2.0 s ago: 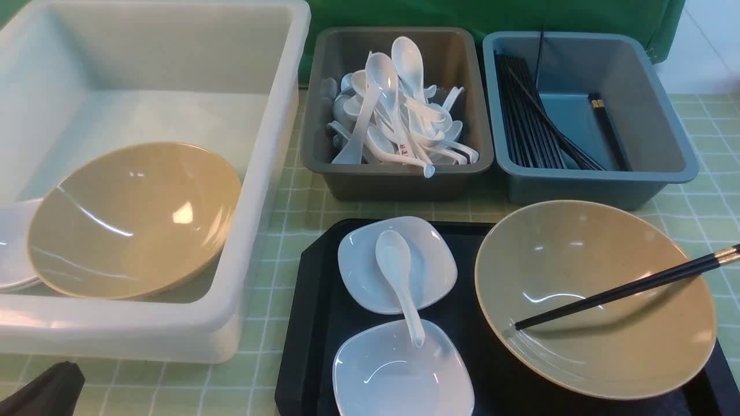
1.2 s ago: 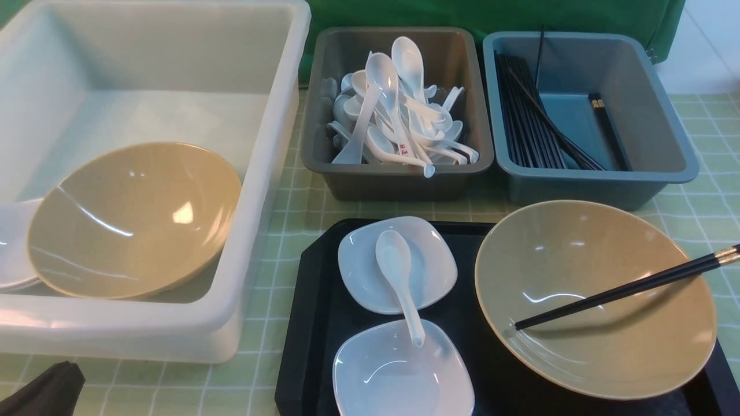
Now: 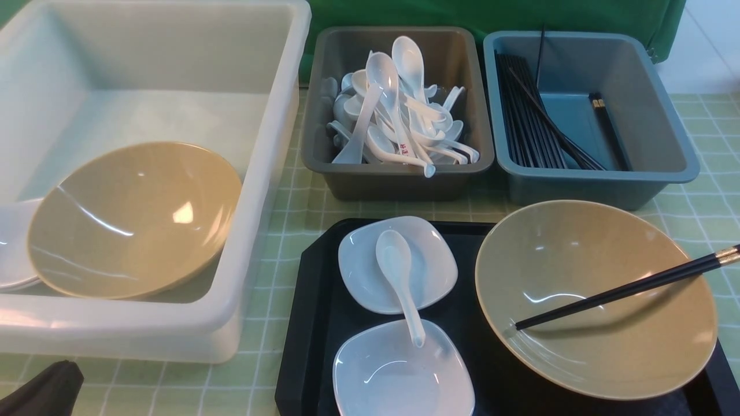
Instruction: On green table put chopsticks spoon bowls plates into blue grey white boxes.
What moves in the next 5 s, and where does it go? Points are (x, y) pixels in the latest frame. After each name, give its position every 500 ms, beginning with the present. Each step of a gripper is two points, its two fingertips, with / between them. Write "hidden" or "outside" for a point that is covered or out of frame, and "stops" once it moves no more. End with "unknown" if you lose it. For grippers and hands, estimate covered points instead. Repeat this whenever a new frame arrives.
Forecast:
black chopstick with gold band: (632, 285) (632, 285) (632, 285) (632, 285) (632, 285) (632, 285) (632, 285) (647, 288) (644, 287) (628, 233) (633, 223)
black chopstick with gold band: (634, 290) (634, 290) (634, 290) (634, 290) (634, 290) (634, 290) (634, 290) (635, 295) (634, 285) (615, 235) (618, 220)
robot's left gripper: (70, 371)/(70, 371) (22, 313)/(22, 313) outside outside (82, 226)/(82, 226) (183, 226)/(183, 226) (214, 251)/(214, 251) (214, 251)/(214, 251) (215, 256)/(215, 256) (215, 255)/(215, 256) (213, 245)/(213, 245)
robot's right gripper: outside outside outside outside outside (644, 210)/(661, 192) (612, 254)/(616, 227) (608, 305)/(602, 282) (603, 289)/(602, 284) (551, 223)/(552, 218) (568, 205)/(570, 203)

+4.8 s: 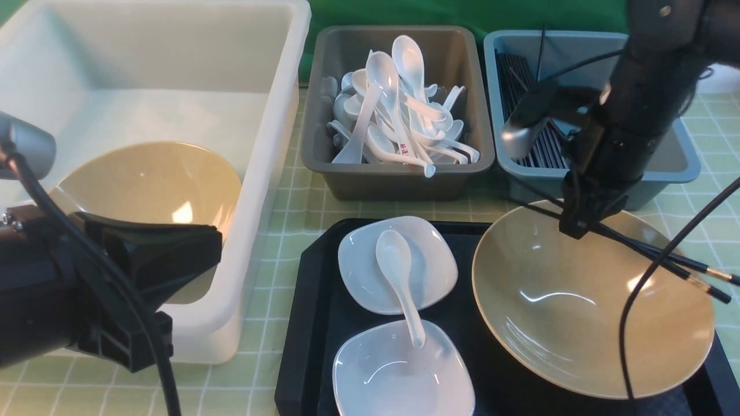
black chopstick with gold band: (631, 242) (635, 194) (571, 81) (567, 103) (555, 109) (540, 112) (531, 113) stops
black chopstick with gold band: (620, 239) (616, 192) (563, 75) (572, 112) (576, 124) (580, 129) stops
white soup spoon: (399, 280) (399, 280) (399, 280) (399, 280) (399, 280) (399, 280) (399, 280) (399, 280) (401, 278) (401, 233) (394, 72)
robot's left gripper: (213, 245)/(213, 245) (210, 230)/(210, 230) (215, 230)/(215, 230) (220, 236)/(220, 236) (220, 235)/(220, 235) (227, 283)/(227, 283) (185, 304)/(185, 304) (178, 320)/(178, 320) (184, 321)/(184, 321) (184, 321)/(184, 321) (184, 304)/(184, 304)
robot's right gripper: (567, 217)/(569, 213) (586, 168)/(589, 167) (559, 38)/(561, 41) (556, 62)/(559, 66) (571, 29)/(592, 45) outside (424, 161)/(462, 150) (394, 323)/(435, 302) (393, 330)/(426, 317) (391, 294)/(404, 289) (417, 86)/(429, 87)

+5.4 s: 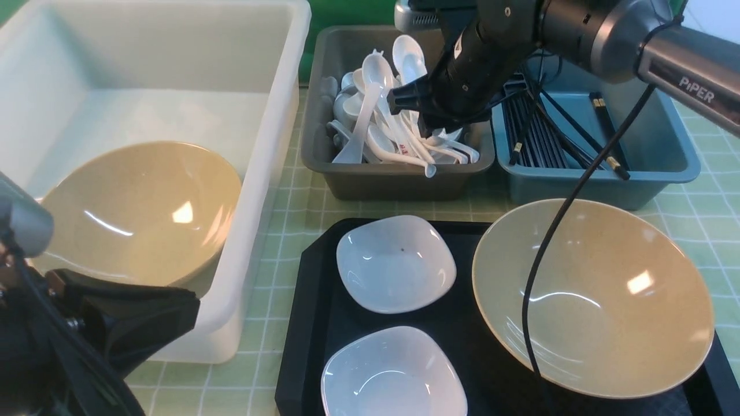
large tan bowl: (592, 298) (592, 298) (592, 298) (592, 298) (594, 307) (473, 266) (270, 191) (67, 116) (111, 190) (124, 205) (135, 206)
robot's left gripper: (186, 306)/(186, 306) (242, 256)/(276, 278) (422, 266)/(478, 296) (459, 256)/(514, 268) (502, 257)/(504, 258) (514, 178)/(515, 179) outside outside (15, 186)/(17, 185) (27, 205)/(47, 197) outside/(62, 177)
robot's right gripper: (420, 110)/(441, 109) (479, 37)/(515, 22) (609, 92)/(649, 72) outside outside outside (666, 200)/(668, 195) (499, 106)/(502, 101) (499, 117)/(502, 112) (505, 117)/(509, 110) (505, 119)/(510, 111)

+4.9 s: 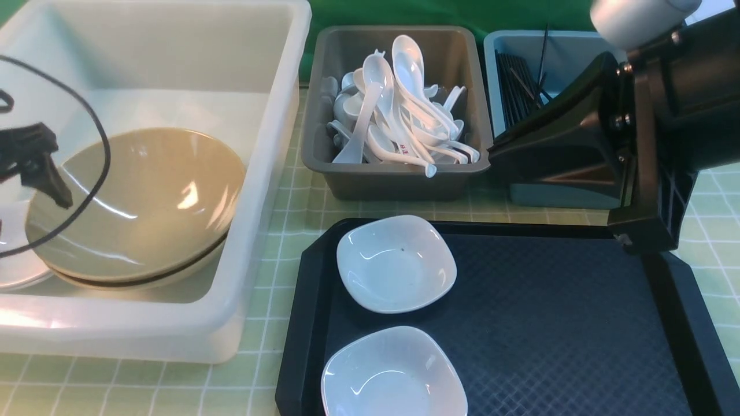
small white square dish: (397, 263) (397, 263) (397, 263) (397, 263) (397, 263) (402, 261) (400, 259) (421, 273) (501, 317) (545, 339) (548, 343)
robot's left gripper: (2, 214)/(64, 194) (65, 126)/(132, 119) (280, 204)/(318, 223) (282, 244)/(307, 272) (208, 309)/(225, 335) (177, 309)/(197, 332) (180, 310)/(200, 333) (181, 310)/(201, 334) (197, 274)/(218, 295) (213, 260)/(235, 281) (227, 222)/(250, 240)
robot's right gripper: (504, 118)/(509, 109) (490, 136)/(497, 128) (463, 186)/(472, 180) (470, 235)/(492, 240) (460, 255)/(480, 264) (447, 259)/(466, 269) (444, 266)/(449, 268) (465, 225)/(468, 226) (604, 301)/(608, 302) (600, 337)/(614, 343) (624, 254)/(668, 263)

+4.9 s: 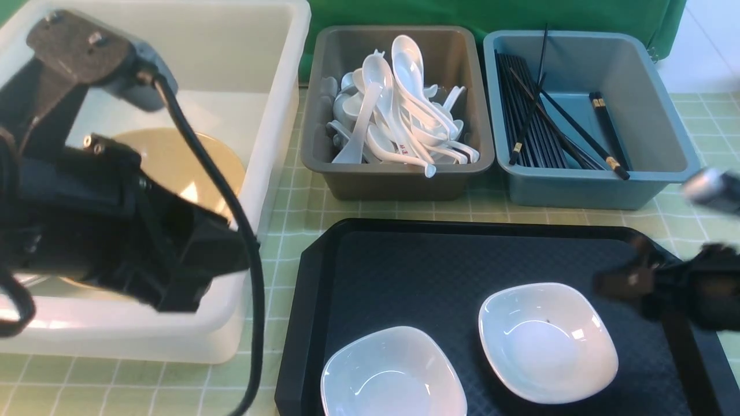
small white square dish: (548, 343) (548, 343) (548, 343) (548, 343) (548, 346) (513, 259) (305, 115) (0, 120) (0, 180) (0, 204) (0, 230)
robot's left gripper: (221, 232)/(244, 251) (344, 216)/(364, 229) (468, 284)/(506, 314) (483, 294)/(523, 312) (513, 320)/(528, 334) (513, 251)/(514, 252) (230, 22)/(231, 22) outside outside outside outside
robot's right gripper: (616, 274)/(659, 287) (680, 240)/(707, 220) (717, 269)/(719, 267) (707, 280)/(708, 277) (706, 277)/(708, 274) (701, 258)/(703, 254) (619, 199)/(621, 194) (405, 277)/(406, 268) (373, 331)/(374, 319) (366, 336)/(367, 322) (365, 345)/(366, 330)

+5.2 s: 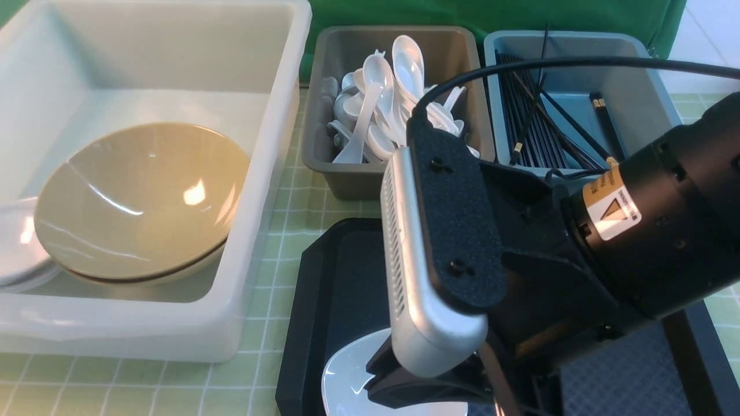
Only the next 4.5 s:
small white square dish: (393, 385) (393, 385) (393, 385) (393, 385) (398, 385) (255, 270) (12, 76) (0, 201) (0, 220) (0, 233)
robot's left gripper: outside outside/(8, 132) (292, 247)/(334, 282) (376, 314)/(394, 359) (377, 366)/(387, 390) (332, 226)/(332, 227) outside outside outside outside
robot's right gripper: (367, 349)/(368, 333) (392, 347)/(393, 329) (603, 288)/(605, 268) (612, 346)/(614, 323) (613, 349)/(615, 324) (604, 328)/(607, 302) (544, 336)/(545, 308) (542, 342)/(542, 313) stops

